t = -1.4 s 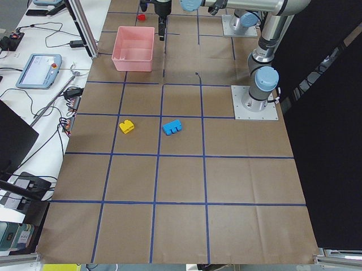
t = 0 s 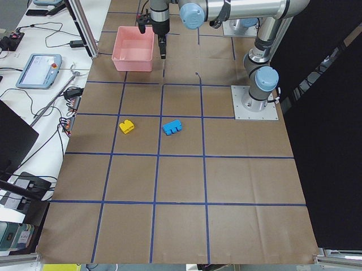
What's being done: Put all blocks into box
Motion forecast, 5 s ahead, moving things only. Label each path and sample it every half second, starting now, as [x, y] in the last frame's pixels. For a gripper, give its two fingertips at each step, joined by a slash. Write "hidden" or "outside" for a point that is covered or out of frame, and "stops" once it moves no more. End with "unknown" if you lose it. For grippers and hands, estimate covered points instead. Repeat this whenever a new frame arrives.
blue block: [172, 127] [172, 127] [172, 127] [172, 127] [172, 127] [171, 126] [170, 125] [165, 118] [150, 95] [137, 67] [132, 51]
green block: hidden hidden hidden [187, 6] [187, 6] [187, 6] [187, 6] [187, 6] [187, 6] [185, 4] [182, 1]
robot's left gripper: [165, 65]/[163, 53] [168, 94]/[164, 81] [171, 111]/[166, 99] [171, 126]/[167, 113] [173, 132]/[169, 119] [175, 135]/[171, 123] [175, 133]/[172, 125] [167, 124]/[166, 122] [150, 102]/[150, 99] [135, 69]/[135, 67] [132, 54]/[131, 52]
robot's right gripper: outside outside outside outside outside outside [184, 3]/outside [189, 7]/[186, 2] [190, 8]/[187, 3] [190, 8]/[188, 4] [185, 3]/outside

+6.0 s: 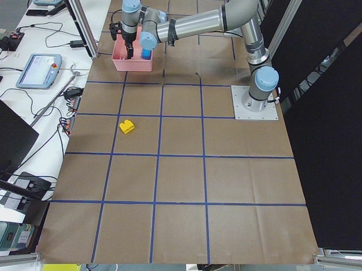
yellow block: [127, 126] [127, 126] [127, 126] [127, 126] [128, 121] [129, 115] [129, 106] [129, 79] [138, 49] [140, 52] [143, 55]
green block: hidden hidden [135, 28] [131, 35] [130, 39] [130, 43] [130, 46] hidden [130, 46] stops
robot's left gripper: [130, 57]/[128, 45] [126, 89]/[128, 76] [127, 117]/[134, 105] [120, 125]/[133, 118] [122, 130]/[136, 124] [125, 130]/[136, 124] [127, 109]/[135, 101] [128, 73]/[132, 65] [139, 53]/[141, 45] [142, 48]/[144, 37] [157, 40]/[158, 30]
robot's right gripper: outside [143, 4]/outside [136, 32]/[136, 26] [134, 41]/[134, 35] [130, 35]/[130, 26] [131, 21]/[131, 13] [136, 10]/[135, 3] [137, 17]/[137, 10] [140, 21]/[139, 15] [141, 21]/[141, 18] [140, 17]/[140, 15]

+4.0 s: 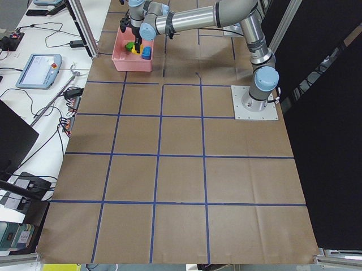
yellow block: [137, 49] [140, 52] [143, 55] [145, 58] stops
red block: hidden hidden hidden [136, 7] [138, 19] [140, 32] [141, 43] stops
robot's left gripper: [138, 53]/[140, 46] [141, 48]/[143, 38] [155, 41]/[156, 30] [165, 41]/[166, 31] stops
robot's right gripper: [139, 21]/[139, 15] [141, 21]/[141, 17] [141, 18]/[140, 16] [136, 11]/[136, 8] [131, 18]/[131, 16] [133, 35]/[134, 32] [131, 33]/[133, 25] [140, 15]/[141, 7] [158, 1]/outside outside outside

